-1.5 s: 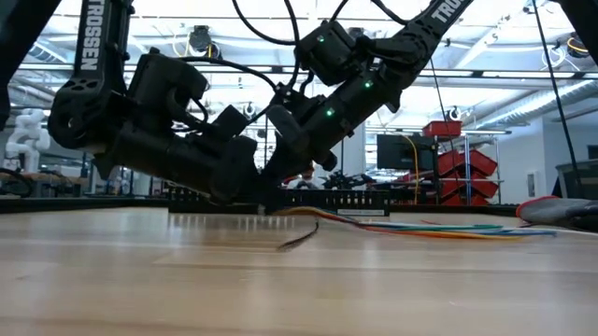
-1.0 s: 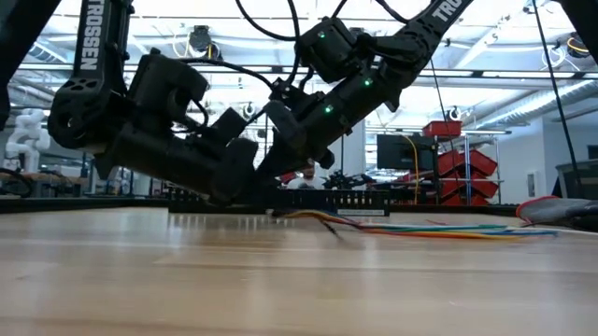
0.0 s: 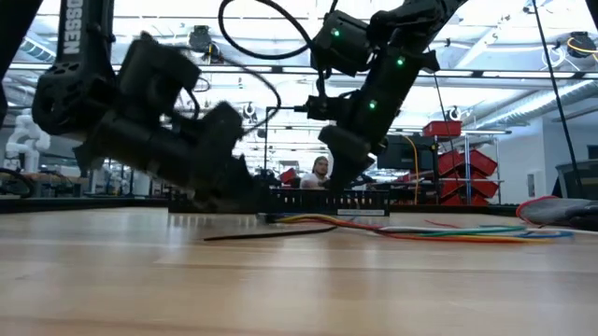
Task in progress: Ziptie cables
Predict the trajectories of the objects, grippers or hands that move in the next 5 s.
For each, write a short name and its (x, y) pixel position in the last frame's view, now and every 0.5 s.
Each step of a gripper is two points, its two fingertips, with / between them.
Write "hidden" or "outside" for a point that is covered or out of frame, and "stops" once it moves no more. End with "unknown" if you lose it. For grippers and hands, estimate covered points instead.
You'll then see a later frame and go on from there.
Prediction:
black zip tie: (323, 230) (326, 228) (328, 227) (330, 226) (331, 225) (329, 227) (319, 224) (309, 222) (303, 220) stops
robot's left gripper: (285, 193)/(285, 193) (308, 172)/(310, 170) (308, 187)/(322, 176) (323, 184)/(335, 169) (325, 180)/(330, 174) (327, 178)/(327, 178) (329, 180)/(329, 180) (330, 178)/(330, 178) (331, 173)/(331, 173) (331, 165)/(331, 165) (331, 164)/(331, 164)
robot's right gripper: (330, 194)/(330, 194) (317, 188)/(317, 188) (305, 181)/(305, 181) (301, 178)/(301, 178) (302, 178)/(302, 178) (302, 178)/(302, 178) (322, 117)/(325, 118) (374, 113)/(376, 118) (350, 153)/(355, 163) (333, 160)/(337, 169) (335, 166)/(341, 173)

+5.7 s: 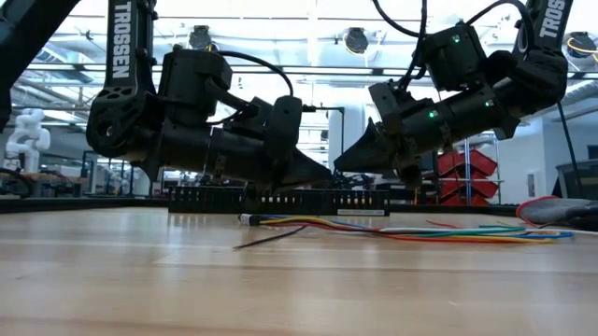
black zip tie: (308, 222) (326, 217) (335, 217) (334, 217) (334, 218) (330, 218) (326, 217) (323, 217) (325, 214) (327, 209) (323, 222)
robot's left gripper: (331, 163)/(331, 163) (331, 162)/(331, 162) (331, 163)/(331, 163) (328, 171)/(337, 160) (341, 172)/(348, 165) (340, 179)/(345, 174) (333, 183)/(338, 179) (338, 173)/(339, 173) (338, 173)/(338, 172) (337, 167)/(337, 166) (337, 177)/(337, 177)
robot's right gripper: (334, 164)/(335, 166) (327, 160)/(327, 160) (328, 163)/(328, 163) (325, 159)/(325, 159) (325, 158)/(325, 158) (325, 160)/(325, 160) (327, 164)/(327, 164) (327, 165)/(327, 165) (328, 167)/(329, 168) (339, 179)/(343, 182) (398, 177)/(388, 179)

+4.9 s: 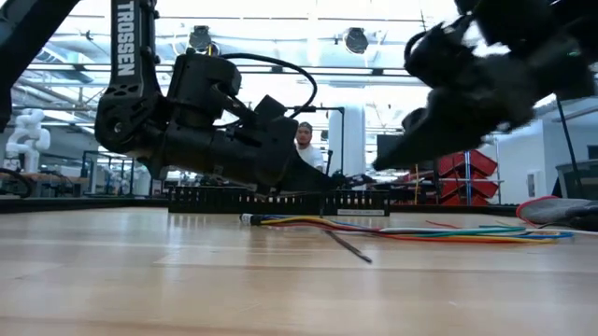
robot's left gripper: (337, 174)/(337, 174) (342, 174)/(342, 174) (338, 187)/(338, 187) (333, 198)/(333, 198) (337, 201)/(337, 201) (338, 202)/(338, 202) (337, 203)/(337, 203) (337, 203)/(337, 203) (338, 202)/(338, 202) stops
robot's right gripper: (381, 165)/(374, 168) (399, 208)/(383, 203) (395, 224)/(379, 215) (370, 251)/(361, 234) (362, 243)/(354, 227) (340, 261)/(334, 239) (348, 268)/(340, 242) (357, 275)/(347, 248) (328, 246)/(328, 230) (318, 232)/(318, 220) (315, 227)/(317, 215)

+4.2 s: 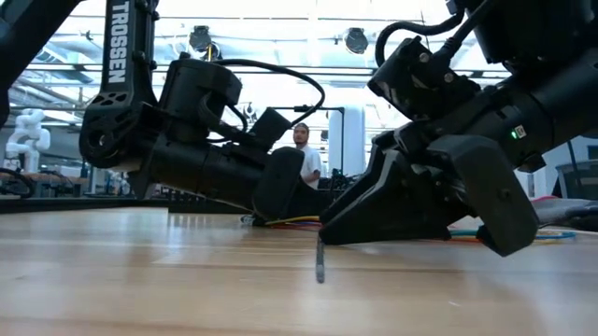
black zip tie: (320, 231) (322, 232) (324, 232) (326, 232) (332, 232) (335, 232) (351, 239) (347, 239) (346, 240) (345, 241) (342, 248)
robot's left gripper: (341, 200)/(341, 200) (341, 200)/(341, 200) (341, 199)/(341, 199) (342, 199)/(342, 199) (346, 193)/(346, 193) (340, 210)/(340, 210) (354, 191)/(354, 191) (353, 204)/(353, 204) (353, 210)/(353, 210) (354, 210)/(354, 210) (378, 199)/(378, 199)
robot's right gripper: (324, 240)/(323, 226) (316, 229)/(317, 217) (315, 226)/(316, 215) (315, 225)/(316, 214) (319, 233)/(320, 220) (342, 261)/(337, 243) (335, 238)/(332, 222) (418, 158)/(403, 162) (388, 256)/(376, 231) (388, 251)/(370, 220) (392, 259)/(363, 232)

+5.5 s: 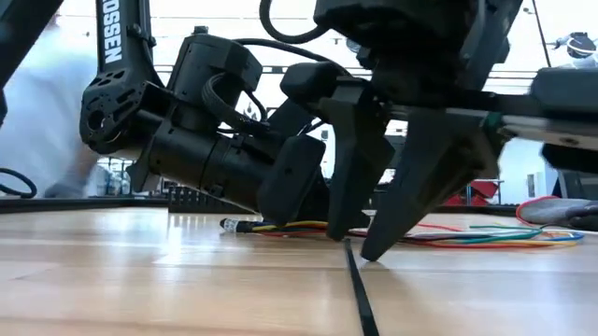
robot's right gripper: (364, 257)/(337, 241) (352, 271)/(333, 260) (351, 267)/(351, 267) (364, 172)/(364, 172) (369, 244)/(325, 224) (375, 268)/(342, 256) (361, 262)/(361, 262) (363, 157)/(363, 157) (387, 211)/(348, 200) (399, 228)/(342, 213) (412, 270)/(353, 257)

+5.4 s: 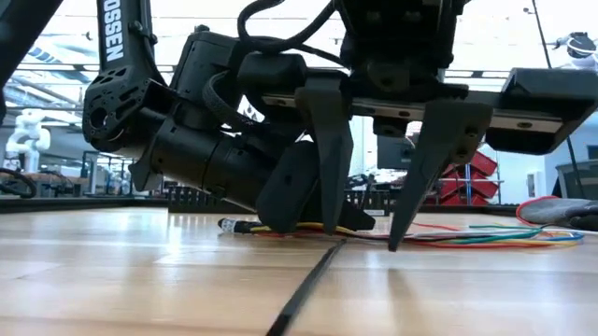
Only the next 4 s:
black zip tie: (335, 248) (338, 248) (342, 248) (356, 249) (387, 250) (369, 248) (365, 249) (367, 250) (408, 258)
robot's left gripper: (376, 212)/(376, 212) (372, 217)/(372, 217) (368, 217)/(368, 217) (368, 217)/(368, 217) (364, 218)/(364, 218) (359, 214)/(359, 214) (354, 211)/(354, 211) (355, 215)/(355, 215) (392, 203)/(392, 203)
robot's right gripper: (386, 246)/(331, 233) (343, 250)/(310, 240) (360, 267)/(326, 256) (370, 300)/(368, 299) (442, 227)/(442, 227) (362, 154)/(362, 154) (455, 145)/(454, 143) (548, 229)/(513, 216) outside/(565, 233)

